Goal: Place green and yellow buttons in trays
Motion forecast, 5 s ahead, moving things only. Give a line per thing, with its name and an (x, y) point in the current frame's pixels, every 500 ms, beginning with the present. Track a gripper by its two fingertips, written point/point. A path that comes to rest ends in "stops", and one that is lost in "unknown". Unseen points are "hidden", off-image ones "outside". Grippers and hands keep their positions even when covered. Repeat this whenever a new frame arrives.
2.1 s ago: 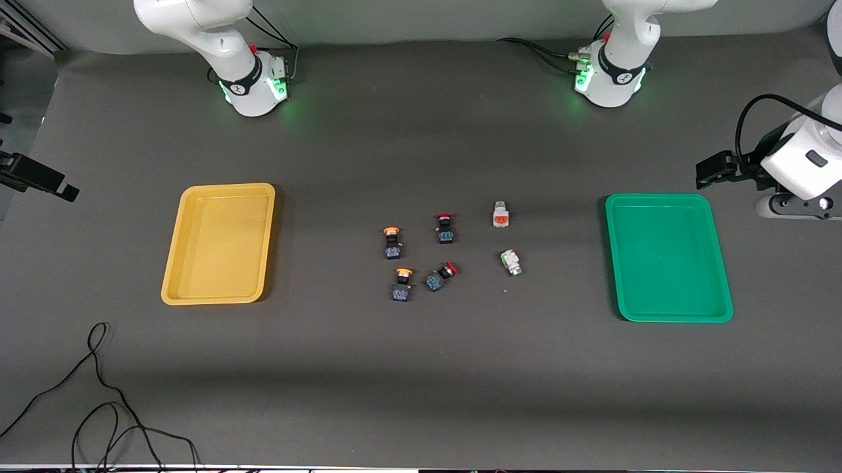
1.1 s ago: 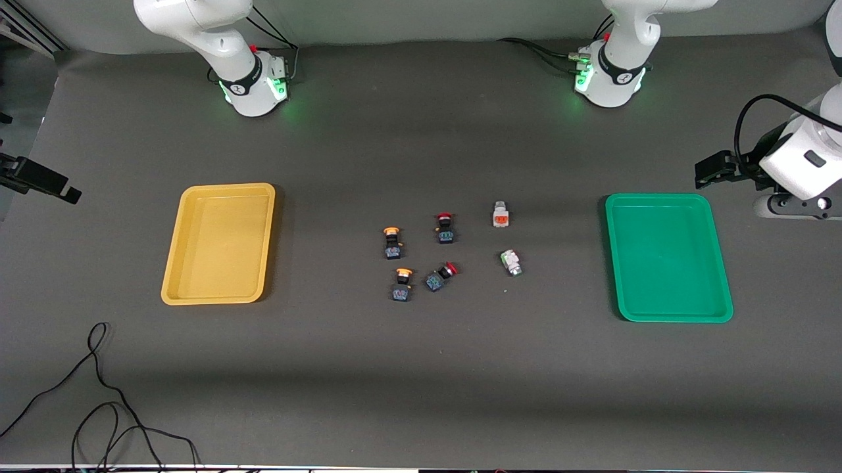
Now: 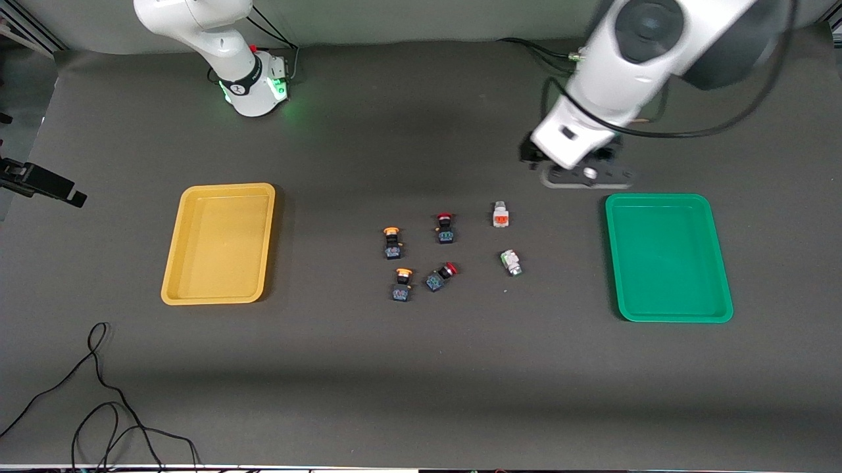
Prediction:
white button with orange base: (500, 214) (500, 214) (500, 214) hidden hidden hidden hidden (616, 220) (681, 234) (655, 248) (643, 251)
robot's left gripper: (535, 165)/(584, 165) (496, 173)/(540, 171) (491, 203)/(527, 201) (486, 218)/(519, 216) (489, 217)/(510, 215) (489, 221)/(503, 219) (517, 218)/(534, 214) (611, 222)/(630, 217) (673, 239)/(691, 236) (640, 252)/(655, 251) (635, 255)/(658, 253)
robot's right gripper: (36, 192)/(82, 202) (42, 195)/(87, 205) (50, 199)/(95, 209) (57, 201)/(102, 211) (80, 207)/(126, 215) (84, 210)/(130, 218) (83, 210)/(129, 218) (102, 214)/(148, 220) (194, 231)/(240, 235) (279, 251)/(320, 256) (341, 249)/(379, 254)

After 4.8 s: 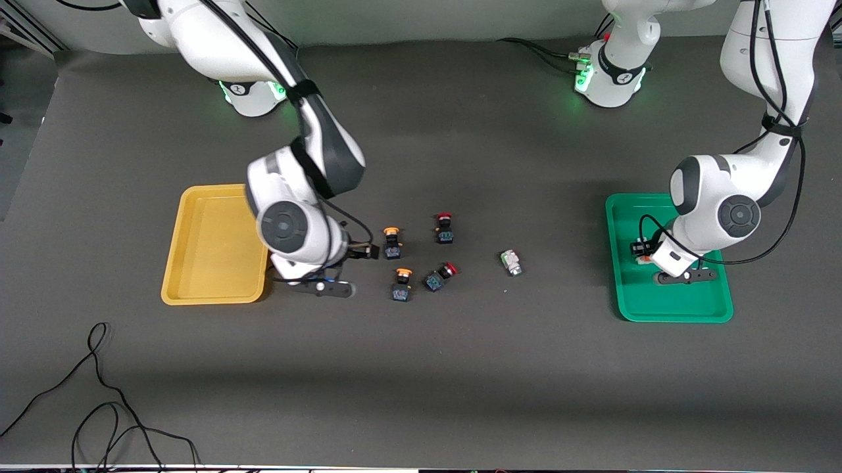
white and green button: (510, 263) (510, 263) (510, 263) (510, 263) hidden hidden hidden (523, 264) (600, 253) (697, 252) (722, 251)
yellow-capped black button: (392, 243) (392, 243) hidden hidden hidden (269, 244) (207, 254) (196, 261) (206, 263) stops
robot's left gripper: (635, 253)/(651, 252) (656, 254)/(693, 250) (674, 255)/(716, 251) (585, 252)/(624, 241) (518, 253)/(553, 238) (495, 265)/(525, 251) (501, 262)/(512, 257) (517, 268)/(529, 262) (603, 246)/(618, 242) (721, 239)/(736, 238) (694, 250)/(707, 250)
robot's right gripper: (329, 250)/(367, 254) (362, 249)/(397, 254) (377, 248)/(410, 251) (385, 250)/(402, 251) (363, 259)/(379, 261) (234, 248)/(252, 248) (182, 265)/(198, 264) (193, 266)/(208, 265) (199, 268)/(214, 267) (187, 270)/(220, 267) (196, 276)/(229, 274)

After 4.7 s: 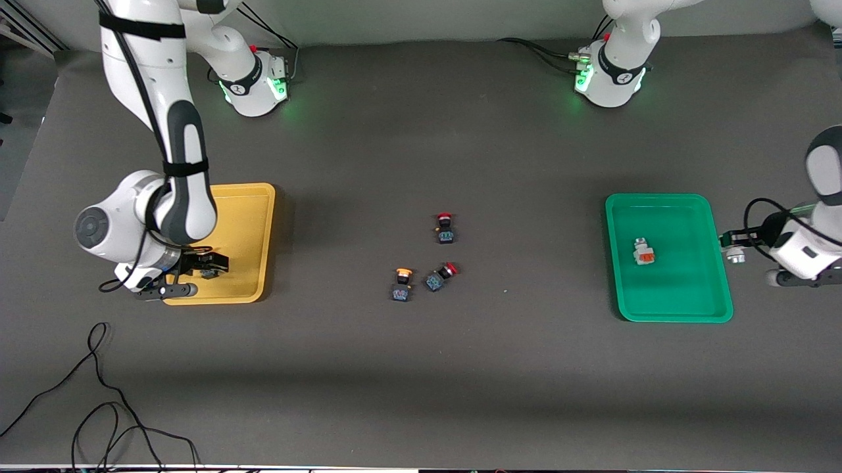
white and green button: (734, 251) (715, 251) (696, 252) (678, 252) stops
yellow-capped black button: (401, 284) (401, 284) (401, 284) (401, 284) hidden hidden hidden (335, 284) (232, 268) (220, 261) (240, 258)
robot's left gripper: (724, 242)/(738, 241) (677, 249)/(690, 249) (669, 249)/(694, 249) (693, 245)/(732, 246) (739, 229)/(787, 231) (742, 196)/(794, 200) (711, 189)/(765, 191) (692, 187)/(746, 190) (696, 185)/(751, 188) stops
robot's right gripper: (191, 272)/(224, 268) (205, 281)/(238, 282) (274, 293)/(309, 300) (344, 305)/(378, 316) (376, 305)/(408, 314) (398, 286)/(425, 291) (395, 293)/(411, 297) (326, 282)/(345, 286) (212, 262)/(231, 261) (210, 263)/(227, 261) (233, 261)/(249, 258)

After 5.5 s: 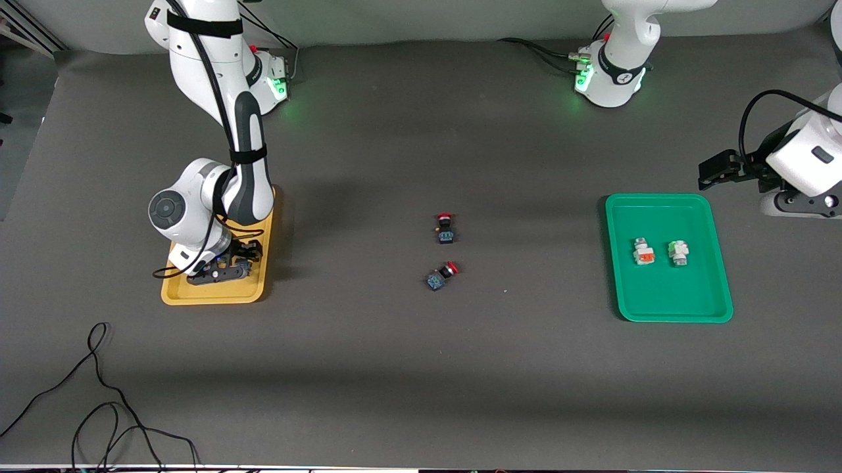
robot's right gripper: (230, 262)/(254, 258) (201, 261)/(236, 255) (107, 229)/(150, 220) (47, 193)/(102, 188) (47, 194)/(102, 189) (45, 193)/(101, 190) (56, 207)/(106, 205) (28, 200)/(77, 198) (29, 189)/(76, 187) (53, 176)/(99, 175) (62, 169)/(108, 172)

